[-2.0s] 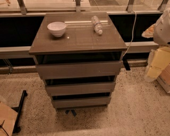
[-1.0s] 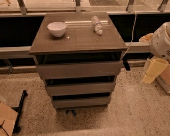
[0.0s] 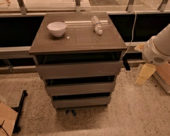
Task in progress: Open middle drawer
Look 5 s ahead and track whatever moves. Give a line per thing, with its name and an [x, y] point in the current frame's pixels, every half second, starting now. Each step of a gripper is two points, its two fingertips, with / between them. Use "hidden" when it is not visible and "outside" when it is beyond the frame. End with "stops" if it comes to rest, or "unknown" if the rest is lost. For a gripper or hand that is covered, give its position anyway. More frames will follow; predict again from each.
robot gripper: [136, 85]/[135, 49] [130, 87]/[130, 53] [125, 89]/[126, 57] [120, 91]/[122, 61] [117, 93]/[120, 65] [114, 94]/[118, 68] [109, 94]/[115, 70] [106, 95]/[112, 74] [105, 96]/[112, 76] [104, 98]/[111, 79] [103, 99]/[110, 81]

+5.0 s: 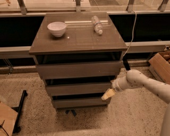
gray drawer: [80, 87] [80, 87] [80, 88] [80, 89] [80, 90] [80, 90] [80, 91] [80, 92] [80, 93] [80, 93] [81, 94]
robot gripper: [103, 99]/[110, 81] [101, 97]/[108, 81] [100, 95]/[106, 82] [100, 93]/[103, 83] [100, 90]/[101, 84] [99, 91]/[101, 85] [100, 92]/[101, 85] [100, 94]/[101, 87] [99, 96]/[102, 89] [98, 98]/[103, 89] [99, 102]/[105, 89]

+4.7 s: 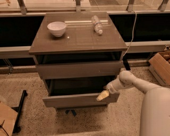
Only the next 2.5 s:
gray drawer: [80, 93] [81, 95] [81, 96] [81, 97] [81, 101] [81, 104]
robot gripper: [97, 100]/[103, 88] [99, 103]/[106, 90] [101, 105]/[108, 92] [102, 108]/[109, 95] [104, 113]/[110, 101] [106, 118]/[112, 107]

